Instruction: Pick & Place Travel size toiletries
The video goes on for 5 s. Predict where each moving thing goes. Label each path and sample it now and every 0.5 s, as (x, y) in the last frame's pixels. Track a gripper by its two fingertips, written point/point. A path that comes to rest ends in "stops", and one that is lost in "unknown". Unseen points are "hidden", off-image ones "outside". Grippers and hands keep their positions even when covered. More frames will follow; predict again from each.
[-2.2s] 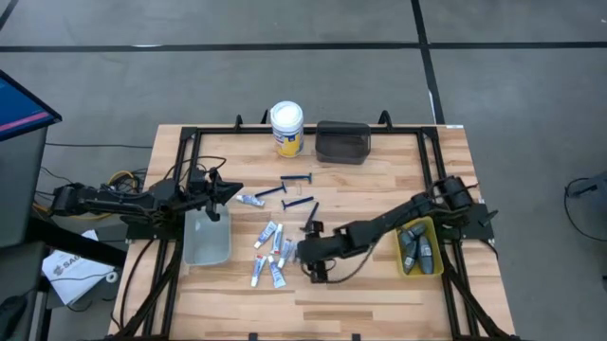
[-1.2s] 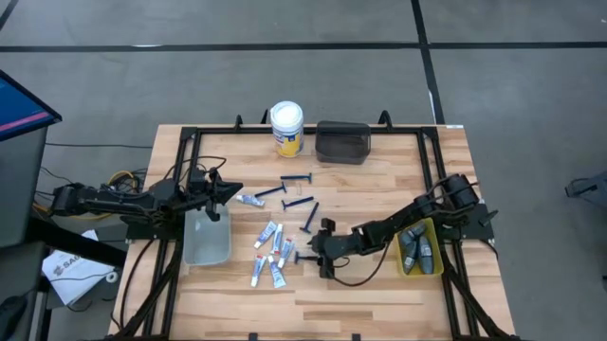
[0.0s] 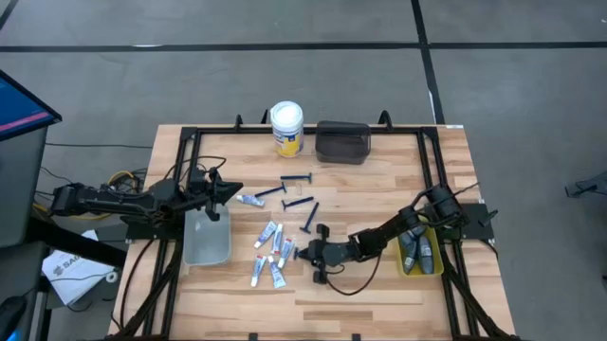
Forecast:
blue disposable razor: (309, 255) hidden hidden hidden hidden hidden hidden (335, 146) stops
robot's right gripper: (303, 258)/(303, 255) (299, 243)/(300, 241) (326, 154)/(327, 153) (335, 136)/(336, 135) (331, 135)/(332, 133) (324, 140)/(325, 138) (318, 146)/(323, 136) (303, 199)/(301, 182) (307, 219)/(303, 203) (306, 225)/(302, 208) (311, 228)/(307, 212)

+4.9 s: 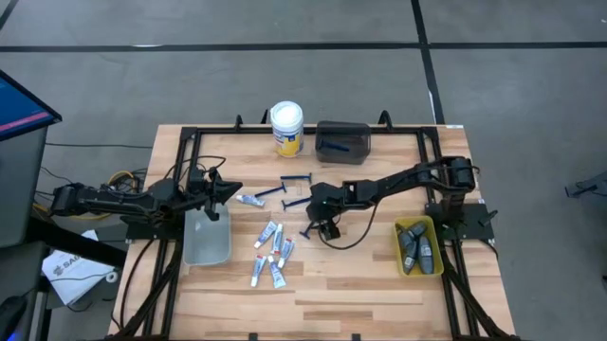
blue disposable razor: (312, 224) (310, 223) (310, 226) (316, 207) (330, 157) (333, 144) hidden hidden (347, 146) stops
robot's right gripper: (311, 228)/(306, 212) (312, 227)/(310, 217) (311, 227)/(311, 225) (309, 206)/(309, 205) (330, 145)/(330, 144) (338, 144)/(339, 143) (334, 145)/(338, 140) (304, 182)/(305, 168) (288, 200)/(288, 187) (276, 210)/(276, 198) (280, 209)/(282, 197)

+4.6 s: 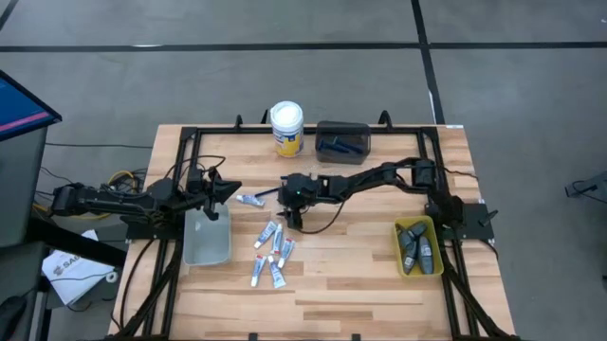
robot's right gripper: (277, 212)/(278, 200) (281, 211)/(283, 198) (279, 217)/(280, 203) (292, 213)/(292, 199) (296, 217)/(297, 204) (297, 215)/(298, 209) (298, 215)/(298, 214) (300, 179)/(300, 176) (319, 142)/(321, 140) (327, 142)/(329, 140) (314, 149)/(322, 138)

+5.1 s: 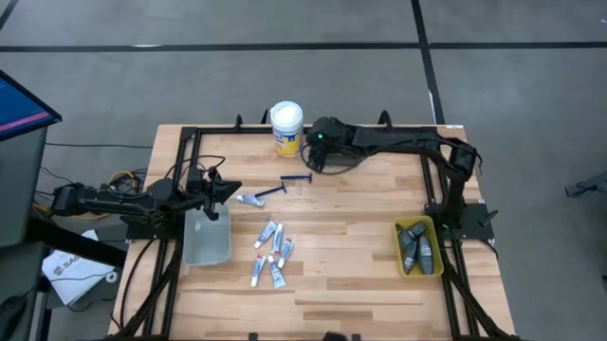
blue disposable razor: (271, 190) (271, 190) (271, 190) (271, 190) (271, 190) (271, 190) (271, 190) (271, 190) (271, 190) (271, 191) (281, 200)
robot's right gripper: (309, 151)/(316, 138) (296, 180)/(296, 164) (291, 176)/(292, 160) (298, 179)/(301, 166) (304, 181)/(307, 169) (301, 181)/(306, 169) (296, 184)/(301, 170) (297, 180)/(304, 168) (301, 180)/(309, 169) (302, 177)/(305, 172) (304, 179)/(305, 178)

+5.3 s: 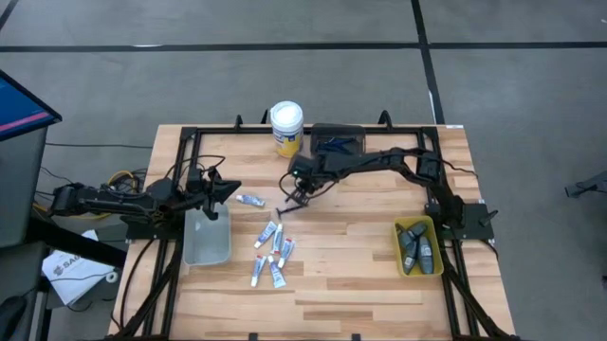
blue disposable razor: (297, 191) (296, 197) (296, 197) (297, 198) (297, 198) (296, 197) (295, 198) (298, 183) (310, 162) (326, 148) hidden
robot's right gripper: (304, 185)/(304, 185) (303, 192)/(303, 191) (299, 194)/(305, 184) (303, 195)/(308, 187) (302, 194)/(305, 189) (302, 194)/(304, 191) (303, 192)/(304, 191) (303, 177)/(303, 177) (328, 144)/(329, 144) (349, 140)/(350, 140) (346, 141)/(349, 140)

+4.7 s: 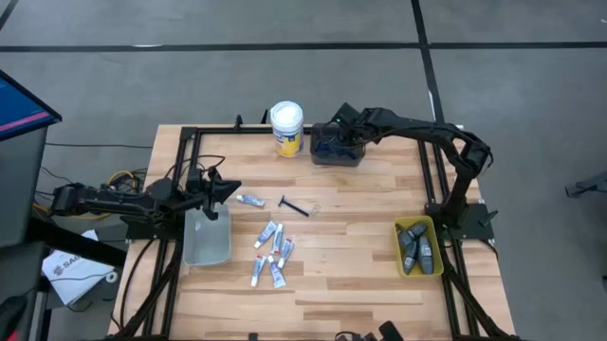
blue disposable razor: (293, 207) (293, 207) (293, 207) (293, 207) hidden hidden hidden (294, 204) (295, 196) (295, 189) (318, 152)
robot's right gripper: (350, 142)/(351, 141) (345, 141)/(349, 139) (330, 139)/(339, 134) (299, 167)/(307, 159) (272, 210)/(277, 196) (273, 219)/(277, 206) (292, 211)/(296, 200) (297, 213)/(301, 204) (299, 208)/(299, 207) (295, 192)/(295, 192) (314, 157)/(314, 156)

